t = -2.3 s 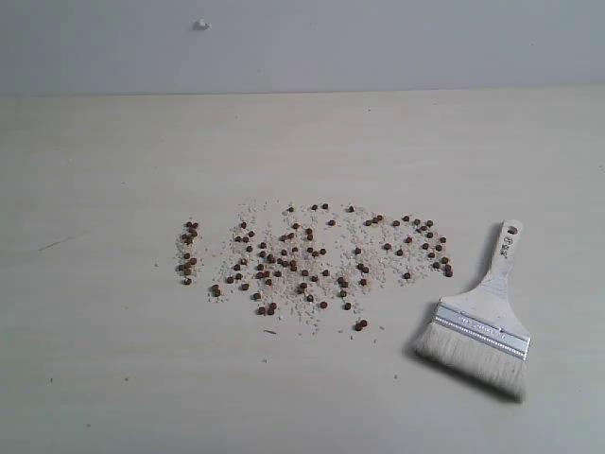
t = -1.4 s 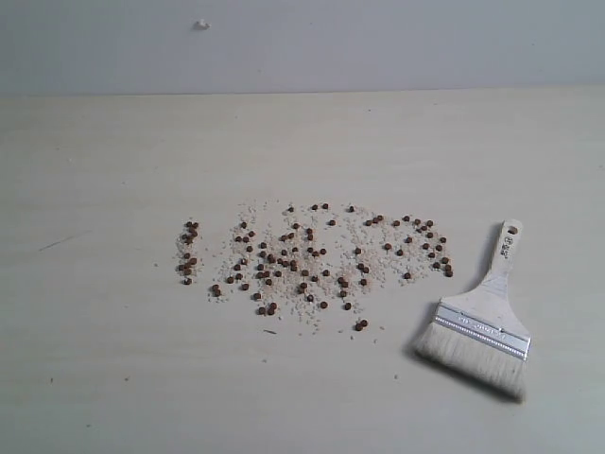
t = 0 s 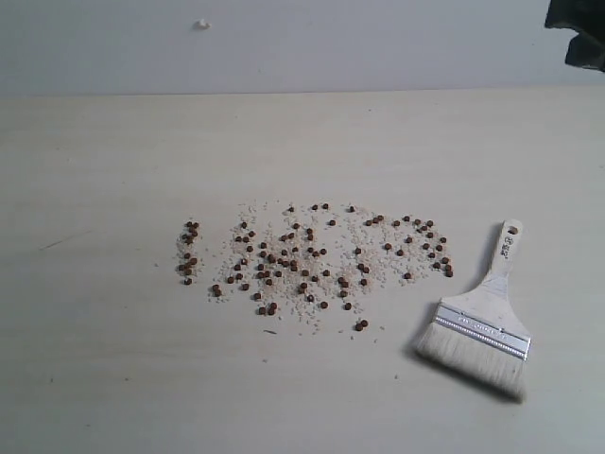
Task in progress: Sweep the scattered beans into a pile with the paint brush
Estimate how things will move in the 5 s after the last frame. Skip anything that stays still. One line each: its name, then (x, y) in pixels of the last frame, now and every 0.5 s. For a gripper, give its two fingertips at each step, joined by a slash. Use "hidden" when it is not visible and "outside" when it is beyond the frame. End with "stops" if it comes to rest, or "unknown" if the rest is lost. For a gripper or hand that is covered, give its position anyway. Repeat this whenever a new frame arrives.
robot's right gripper: (571, 50)/(576, 52) (544, 178)/outside (487, 189)/(543, 215) (485, 186)/(540, 214) (481, 171)/(531, 206) (459, 200)/(508, 242) (476, 230)/(529, 274) (476, 230)/(529, 274) (481, 222)/(542, 252) (475, 223)/(538, 247) (486, 218)/(551, 236)

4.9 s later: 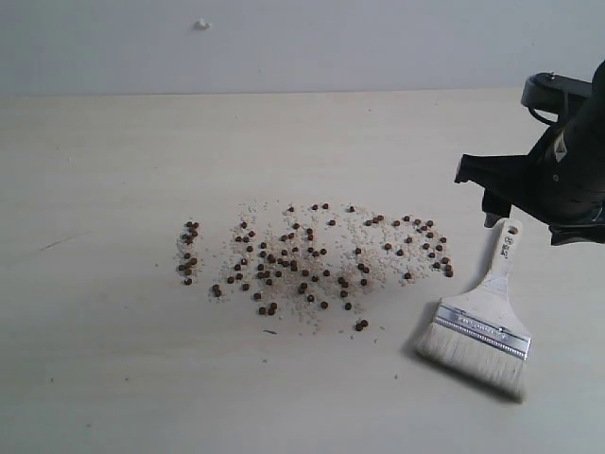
white-handled paint brush: (479, 322) (479, 322) (479, 322) (479, 322) (479, 322) (479, 322) (479, 322) (479, 322) (479, 322) (479, 322) (493, 322)
robot's right gripper: (486, 218)/(550, 236) (499, 237)/(567, 253) (481, 236)/(545, 257) (451, 256)/(508, 278) (463, 258)/(521, 279) (466, 254)/(524, 274) (467, 254)/(526, 273) (470, 253)/(530, 269) (467, 271)/(525, 288) (465, 264)/(522, 283) (482, 271)/(507, 279)

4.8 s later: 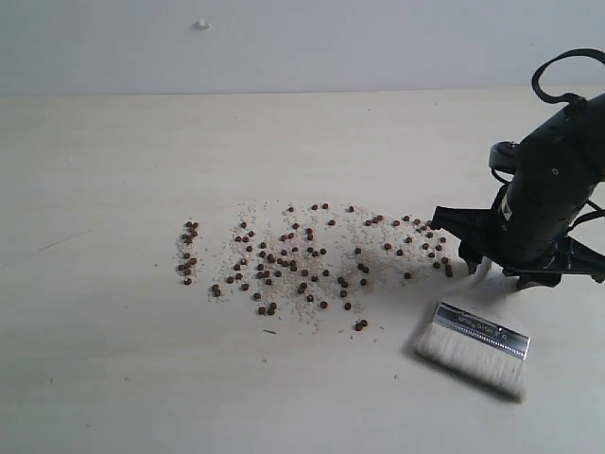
white-handled paint brush: (479, 322) (512, 322) (527, 292) (538, 260) (541, 248) (543, 236) (546, 223) (550, 209) (553, 193) (560, 192) (571, 208)
robot's right gripper: (470, 266)/(517, 282) (489, 274)/(516, 277) (494, 247)/(521, 246) (493, 203)/(520, 198) (499, 186)/(527, 179) (495, 189)/(522, 181) (484, 153)/(511, 146) (492, 146)/(521, 139) (500, 128)/(530, 122) (533, 134)/(563, 131) (550, 142)/(581, 140)

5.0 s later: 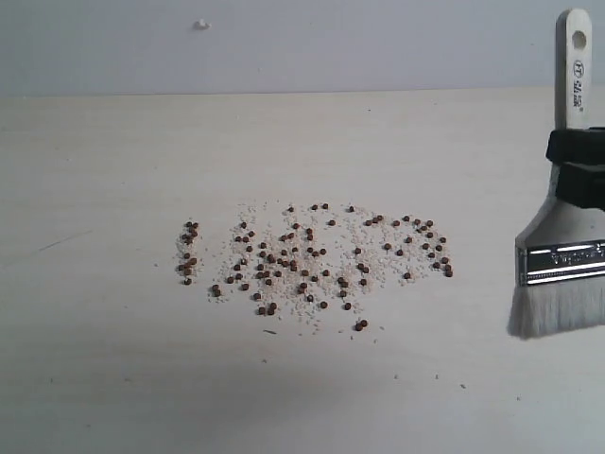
white-handled paint brush: (571, 208) (582, 177) (551, 253) (540, 219) (529, 184) (491, 149) (473, 120) (465, 113) (454, 125) (433, 134) (433, 144)
robot's left gripper: outside outside outside outside outside outside outside (5, 123)/(5, 123) (75, 66)/(75, 66) (245, 152)/(245, 152) (235, 157)/(235, 157)
robot's right gripper: (550, 142)/(581, 140) (568, 105)/(599, 104) (519, 190)/(548, 188) (525, 152)/(555, 150) (532, 125)/(562, 122) (474, 87)/(503, 85) (464, 42)/(492, 42) (448, 48)/(477, 45) (435, 68)/(463, 67) (414, 79)/(440, 79) (409, 93)/(435, 90)

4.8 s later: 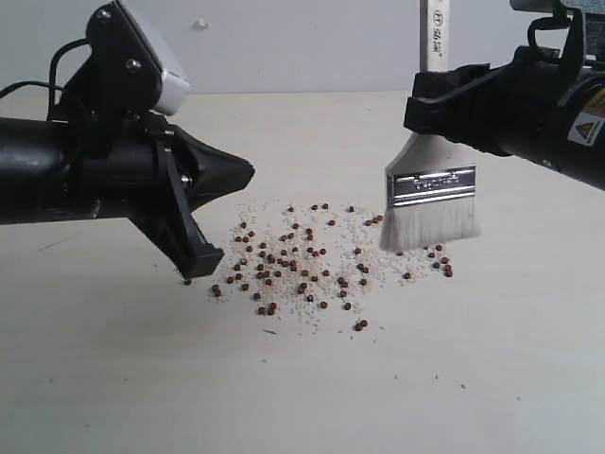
white-handled paint brush: (432, 141) (434, 148) (420, 134) (405, 149) (391, 124) (383, 102) (381, 101) (373, 100) (363, 99) (353, 100) (353, 100)
robot's left gripper: (248, 166)/(248, 166) (193, 279)/(193, 279) (174, 148)/(174, 148) (264, 167)/(264, 167) (321, 162)/(325, 166) (301, 153)/(335, 189) (313, 132)/(349, 164) (324, 111)/(361, 139) (333, 109)/(369, 134) (343, 117)/(355, 124) (344, 117)/(355, 125)
robot's right gripper: (412, 86)/(438, 84) (409, 95)/(435, 92) (405, 86)/(430, 85) (381, 110)/(405, 109) (372, 76)/(396, 75) (383, 35)/(407, 37) (372, 41)/(395, 45) (365, 34)/(387, 36) (359, 39)/(382, 41) (356, 47)/(377, 47) (344, 52)/(382, 51)

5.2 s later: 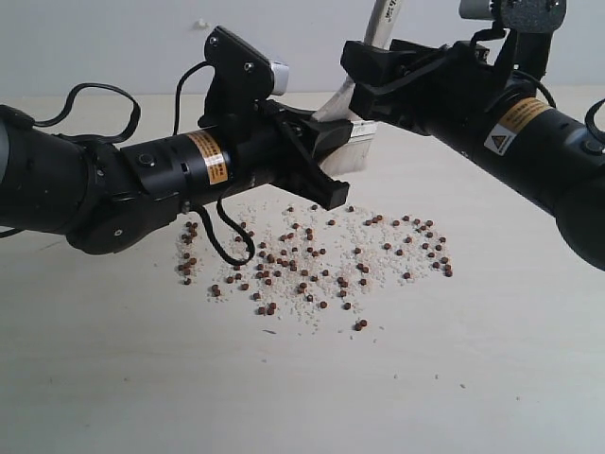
white-handled paint brush: (353, 100) (341, 103) (329, 106) (317, 109) (301, 106) (285, 104) (269, 101) (268, 106) (262, 102) (260, 110) (263, 132)
robot's left gripper: (344, 117)/(355, 125) (334, 116)/(345, 122) (322, 136)/(332, 141) (308, 137)/(316, 142) (285, 121)/(291, 125) (286, 136)/(291, 141) (268, 130)/(273, 133) (268, 133)/(273, 137) (254, 129)/(258, 133) (259, 142)/(262, 146) (260, 161)/(262, 167)
robot's right gripper: (340, 53)/(384, 52) (351, 36)/(414, 27) (396, 18)/outside outside outside outside (495, 97)/(495, 97) (417, 166)/(418, 166) (384, 121)/(385, 121) (370, 113)/(370, 113) (366, 111)/(374, 102)

